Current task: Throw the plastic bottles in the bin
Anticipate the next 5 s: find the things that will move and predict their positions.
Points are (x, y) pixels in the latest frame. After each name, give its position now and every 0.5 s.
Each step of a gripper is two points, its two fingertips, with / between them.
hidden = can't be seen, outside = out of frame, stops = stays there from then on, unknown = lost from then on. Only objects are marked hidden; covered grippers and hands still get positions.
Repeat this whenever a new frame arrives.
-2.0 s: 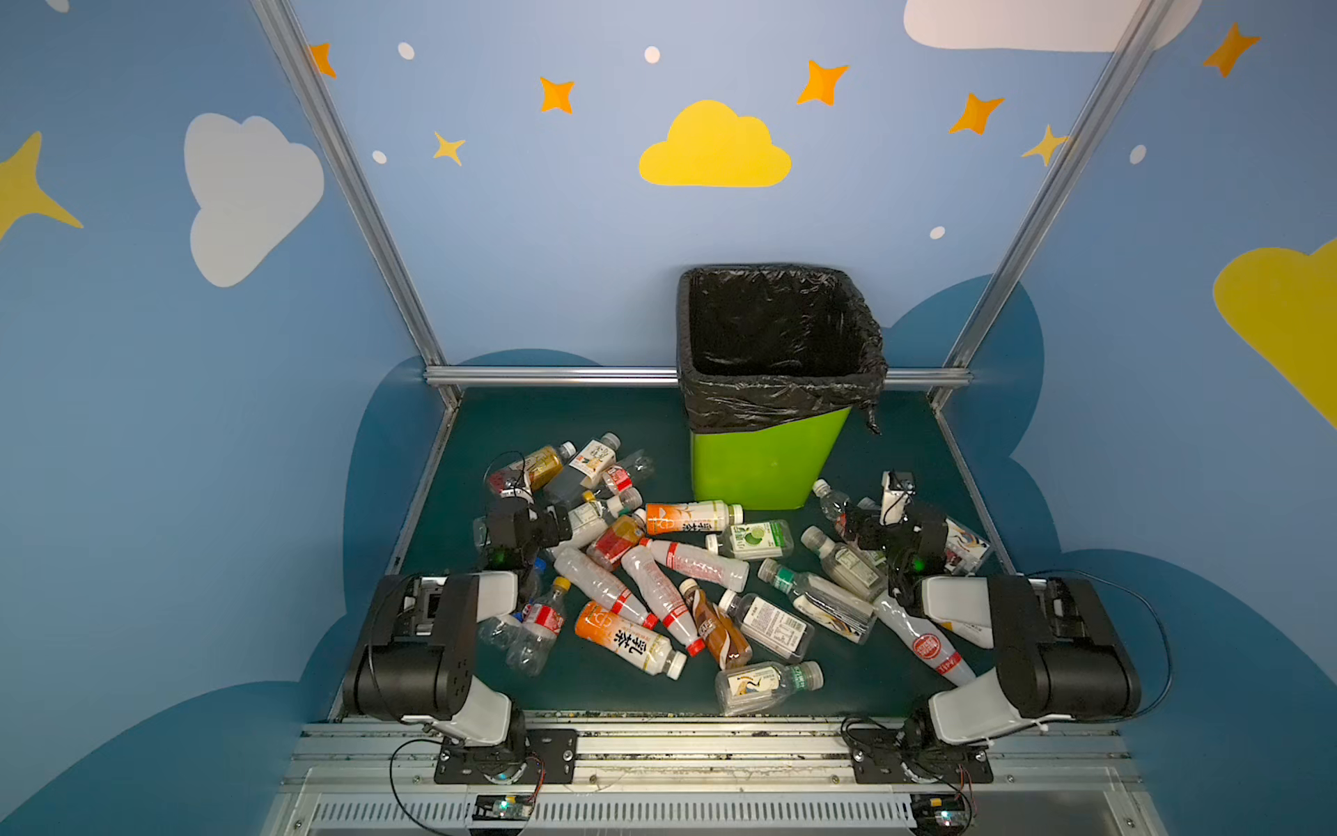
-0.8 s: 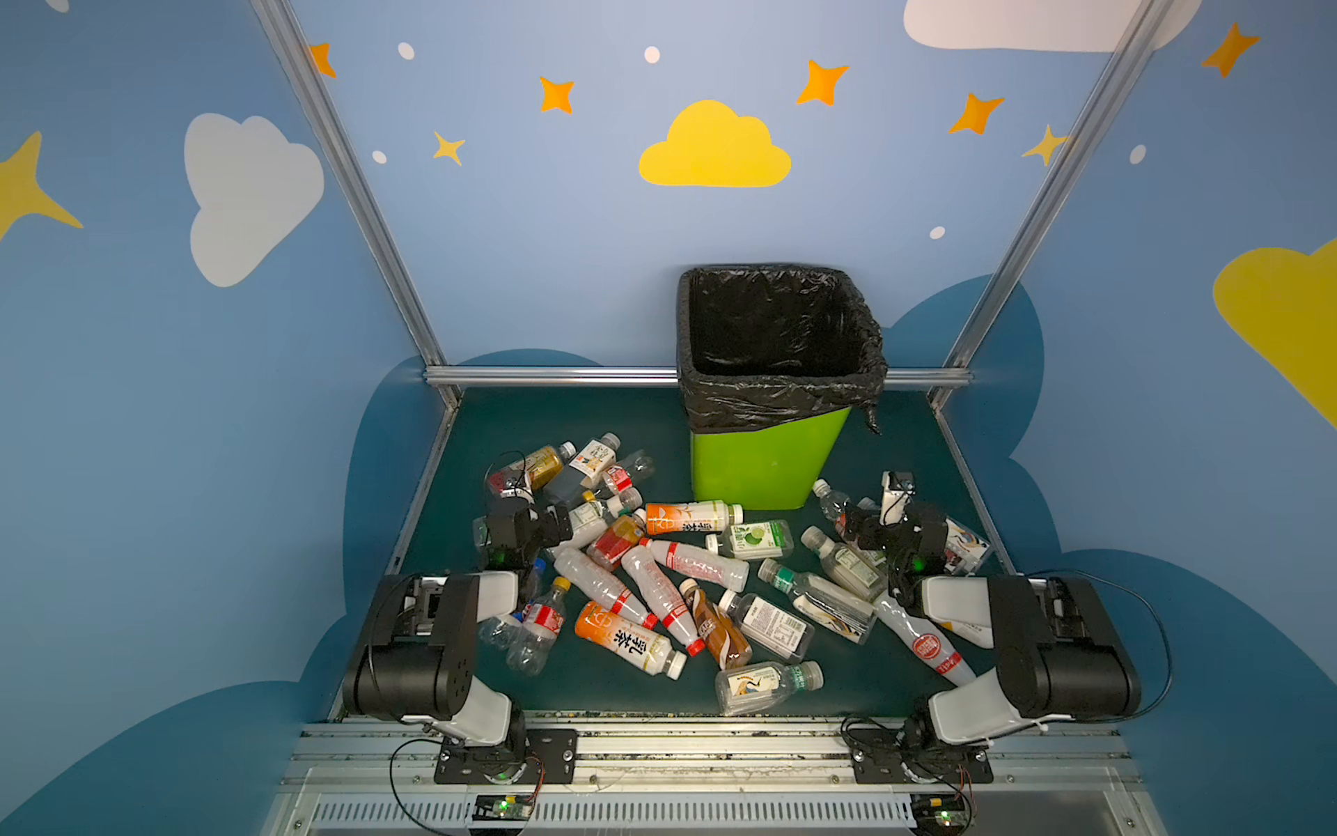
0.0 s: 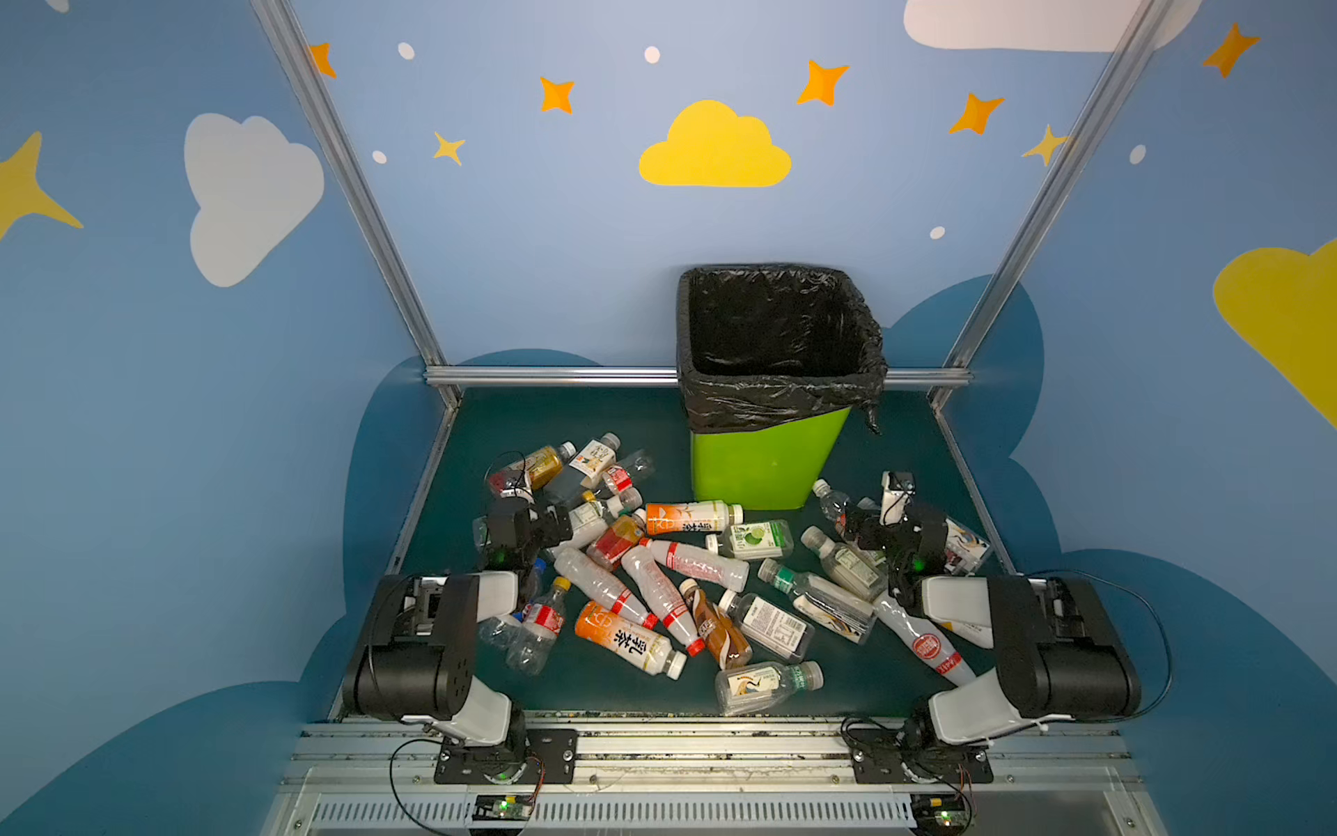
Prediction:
clear bottle with pale green cap: (767, 683) (767, 683) (767, 683) (767, 683) (767, 683) (767, 683) (767, 684) (770, 689) (763, 689) (725, 600) (765, 410)
robot's left gripper: (514, 512)/(562, 505) (505, 510)/(553, 500) (497, 475)/(548, 463) (529, 522)/(567, 499) (526, 576)/(565, 546) (532, 594)/(572, 563) (534, 596)/(573, 566) (532, 602)/(572, 572) (532, 604)/(571, 573) (522, 597)/(565, 567) (523, 590)/(567, 563)
robot's right gripper: (847, 505)/(893, 505) (853, 503)/(895, 505) (847, 490)/(875, 492) (765, 584)/(789, 570) (765, 704)/(788, 665) (755, 722)/(777, 674) (740, 707)/(761, 656) (741, 717)/(761, 667) (747, 707)/(760, 676) (692, 571)/(712, 541) (757, 287)/(822, 276)

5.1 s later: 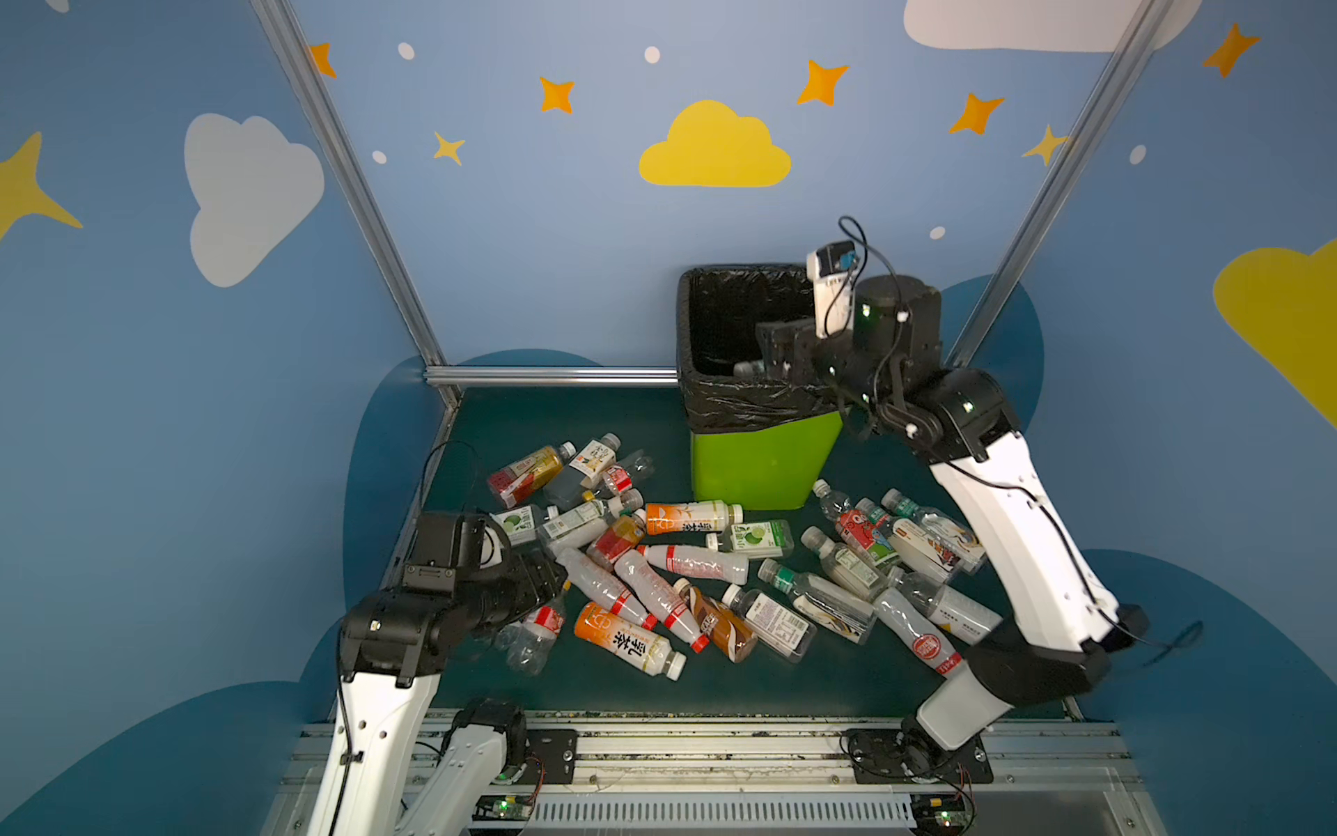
robot's left gripper: (525, 597)/(566, 573) (539, 637)/(574, 615) (524, 626)/(561, 609) (522, 628)/(564, 609) (518, 633)/(560, 609) (525, 632)/(565, 611) (557, 634)/(591, 611) (540, 626)/(582, 602) (521, 604)/(564, 585) (497, 590)/(539, 572) (499, 600)/(540, 586)
robot's right gripper: (762, 326)/(825, 314) (835, 522)/(878, 510) (759, 621)/(794, 604) (743, 628)/(777, 608) (744, 626)/(778, 606) (743, 624)/(779, 602) (737, 625)/(774, 602) (733, 626)/(769, 603) (739, 627)/(776, 604) (736, 629)/(772, 604) (746, 621)/(782, 597)

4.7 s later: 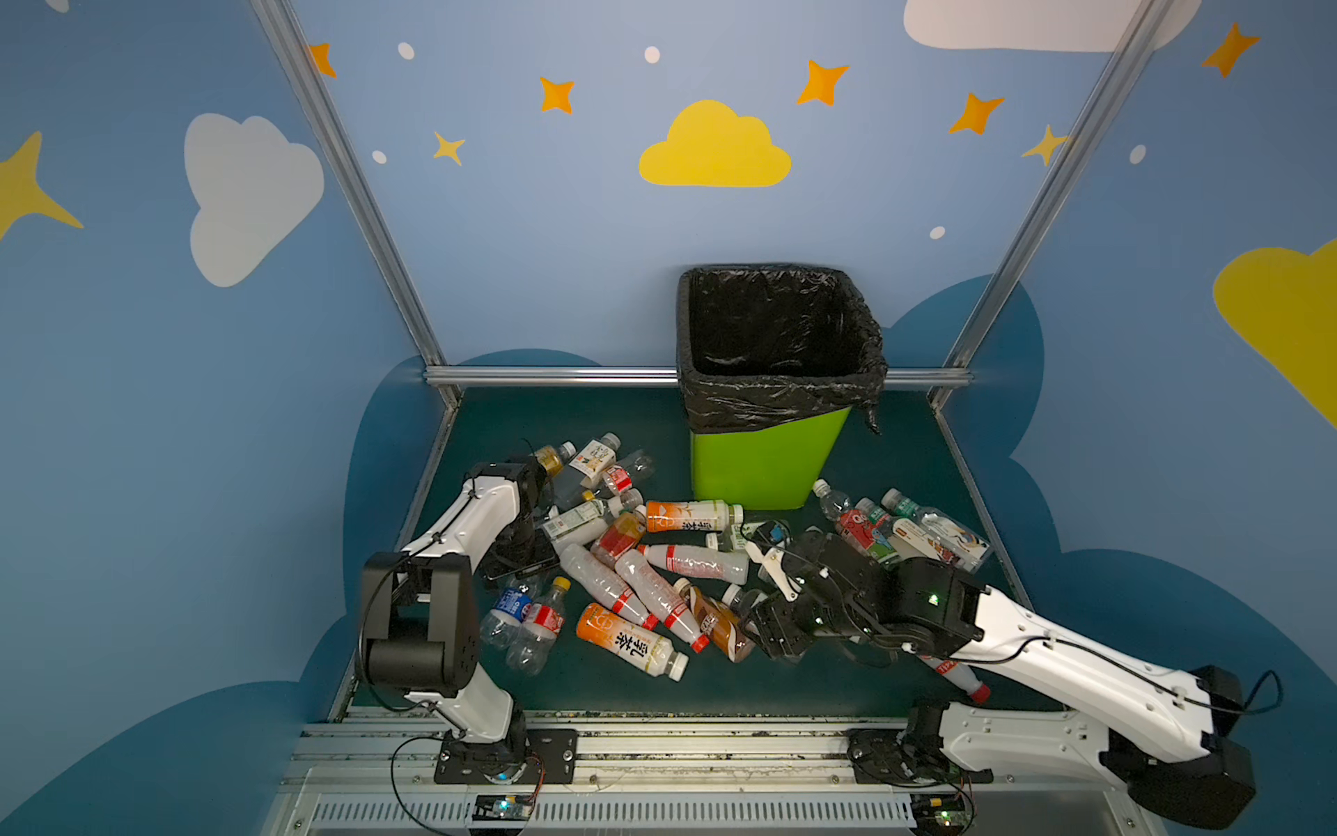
clear bottle with blue label: (512, 604) (520, 600) (523, 585) (546, 511) hidden hidden hidden hidden hidden hidden hidden
robot's left gripper: (500, 596)/(542, 581) (504, 603)/(540, 592) (511, 596)/(540, 586) (522, 520)/(549, 506) (681, 294)/(719, 268) (599, 327)/(657, 306) (554, 559)/(611, 538) (555, 582)/(607, 553) (557, 553)/(615, 537) (556, 552)/(615, 542) (547, 561)/(606, 548)
robot's right gripper: (741, 625)/(778, 600) (746, 618)/(783, 596) (740, 613)/(778, 592) (745, 602)/(784, 584) (748, 592)/(786, 575) (772, 579)/(812, 566) (777, 608)/(814, 594) (726, 637)/(762, 616) (704, 637)/(738, 616) (707, 640)/(736, 621) (716, 642)/(740, 624)

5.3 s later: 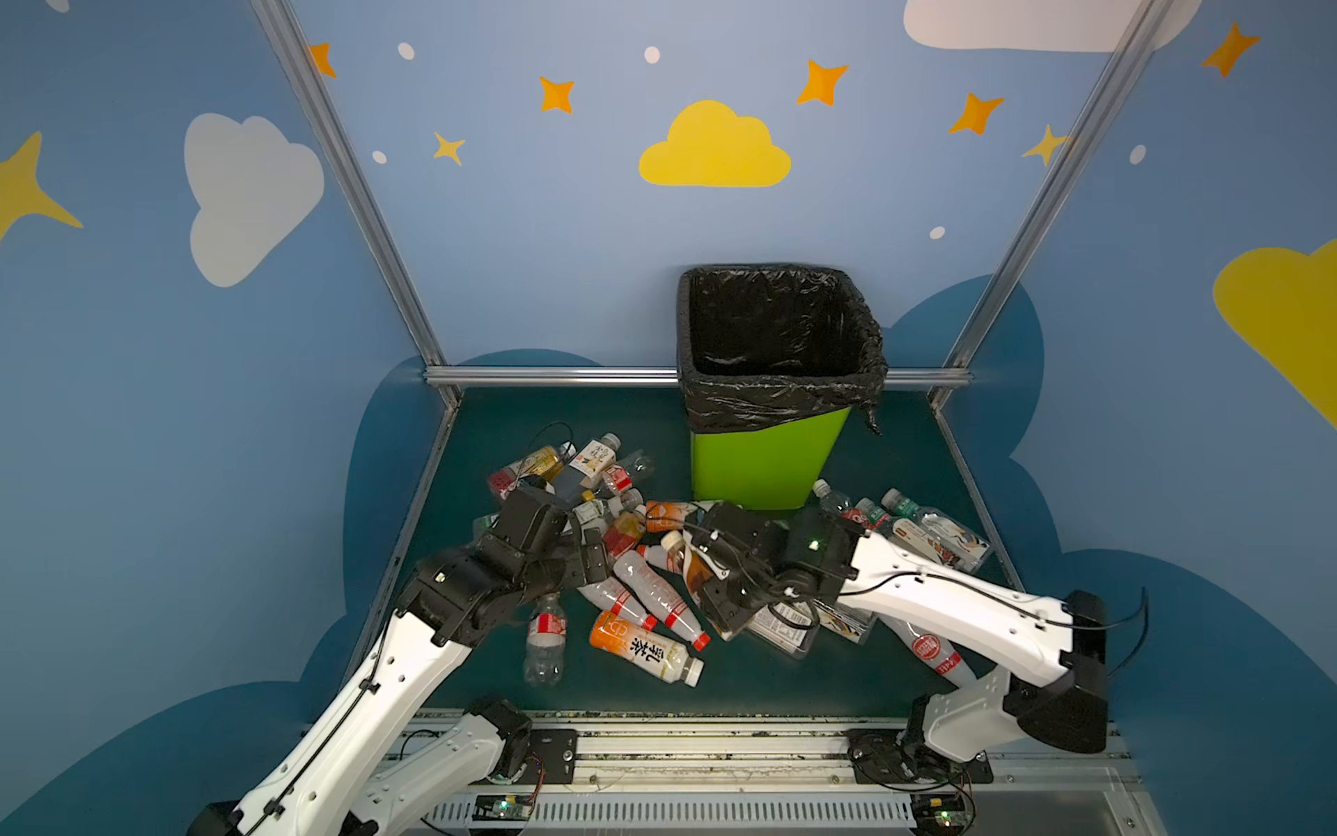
brown coffee bottle: (702, 581) (813, 228) hidden hidden hidden hidden hidden hidden hidden hidden hidden
red-label bottle with yellow cap: (545, 637) (549, 637) (547, 637) (547, 637) (547, 637) (547, 637) (550, 636) (554, 627) (572, 551) (614, 387) hidden
robot's left gripper: (544, 562)/(605, 549) (553, 537)/(613, 529) (559, 579)/(619, 569) (551, 615)/(612, 598) (526, 638)/(573, 606) (531, 635)/(577, 605) (529, 648)/(575, 620) (543, 639)/(577, 622) (532, 617)/(565, 599) (598, 400)/(631, 382) (718, 338)/(771, 329)
robot's right gripper: (705, 608)/(730, 590) (770, 267)/(831, 265) (866, 346)/(920, 343) (770, 557)/(802, 536) (741, 611)/(764, 591) (756, 615)/(780, 593) (760, 618)/(785, 594) (765, 616)/(792, 593) (761, 612)/(789, 590) (744, 601)/(772, 580) (752, 592)/(783, 572)

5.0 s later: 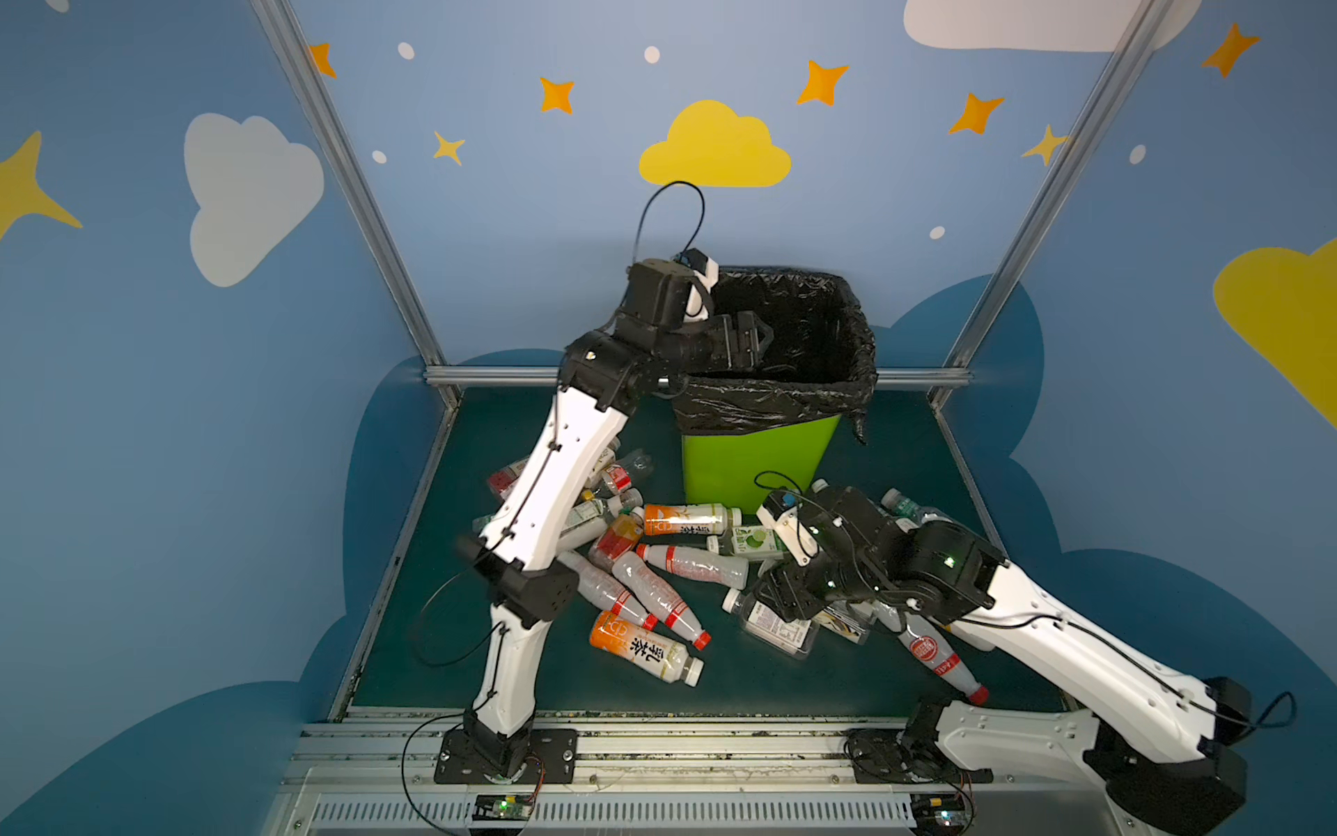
orange and white tea bottle: (646, 648) (646, 648) (646, 648) (646, 648) (646, 648) (646, 649) (647, 640) (658, 486) hidden hidden hidden
white bottle with red cap: (602, 587) (602, 587) (602, 587) (602, 587) (602, 587) (602, 587) (600, 590) (592, 605) (586, 616) (588, 612) (595, 603)
robot's left gripper: (711, 337)/(766, 330) (568, 443)/(633, 436) (551, 564)/(608, 545) (537, 567)/(592, 541) (502, 556)/(559, 528) (480, 562)/(542, 537) (461, 569)/(525, 543) (467, 564)/(531, 538) (495, 541)/(560, 519) (522, 586)/(579, 563) (550, 632)/(599, 606)
robot's right gripper: (755, 591)/(787, 571) (803, 565)/(840, 555) (764, 623)/(791, 603) (678, 659)/(702, 624) (632, 667)/(655, 629) (626, 665)/(647, 632) (635, 659)/(647, 637) (628, 547)/(644, 523) (738, 249)/(803, 223) (853, 361)/(922, 342) (779, 555)/(814, 536)

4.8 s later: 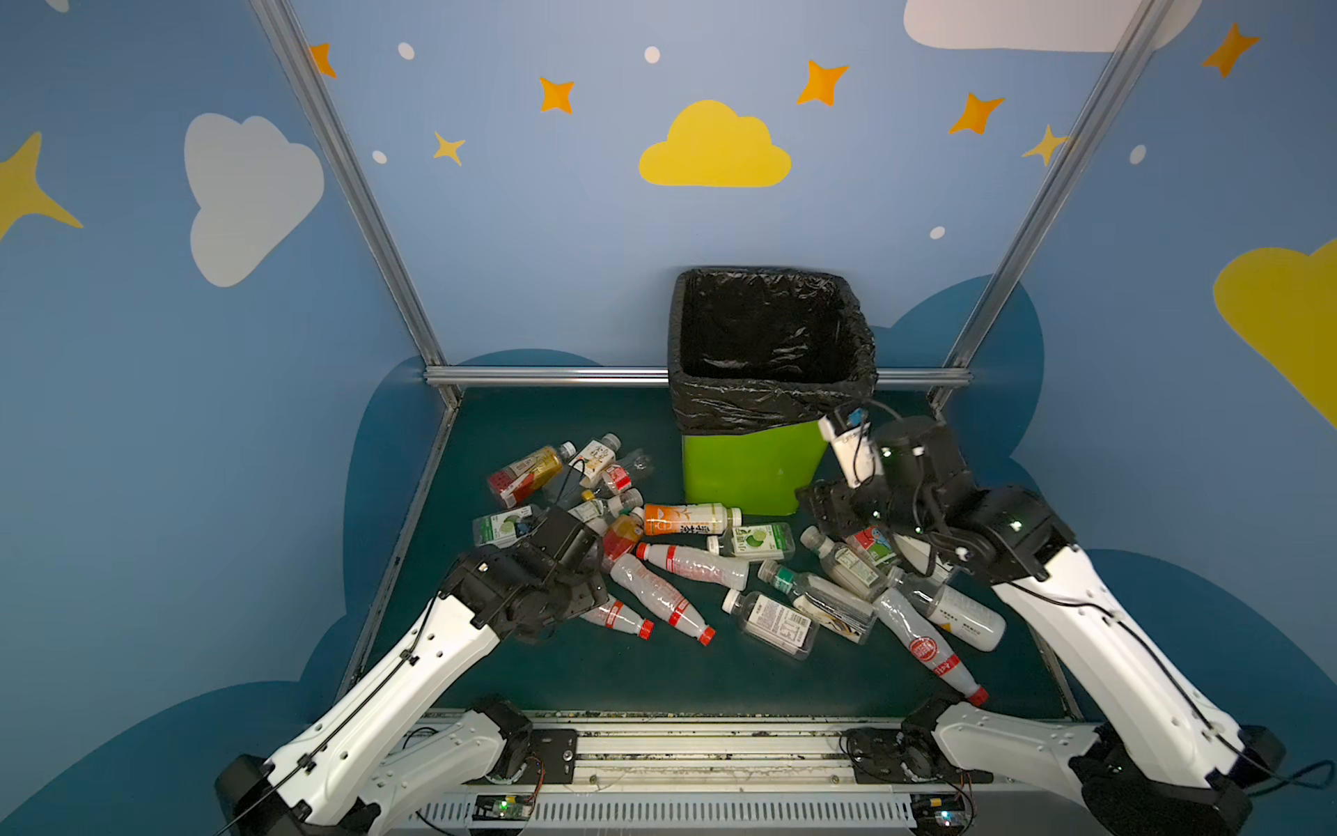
white bottle with red cap: (591, 608) (600, 598) (593, 604) (591, 608) (585, 604) (543, 491) (710, 284) hidden hidden hidden hidden
robot's left gripper: (544, 612)/(596, 589) (558, 627)/(601, 601) (552, 614)/(589, 585) (565, 613)/(599, 587) (562, 599)/(587, 581) (508, 494)/(530, 472) (685, 262)/(741, 248) (542, 335)/(617, 325) (556, 577)/(611, 556) (562, 597)/(614, 571) (559, 594)/(611, 569)
robot's right gripper: (798, 492)/(841, 474) (761, 593)/(790, 574) (754, 602)/(781, 580) (756, 605)/(783, 579) (757, 605)/(785, 578) (748, 599)/(777, 574) (738, 587)/(767, 564) (740, 588)/(771, 567) (746, 615)/(776, 593) (746, 637)/(782, 609) (750, 632)/(786, 601)

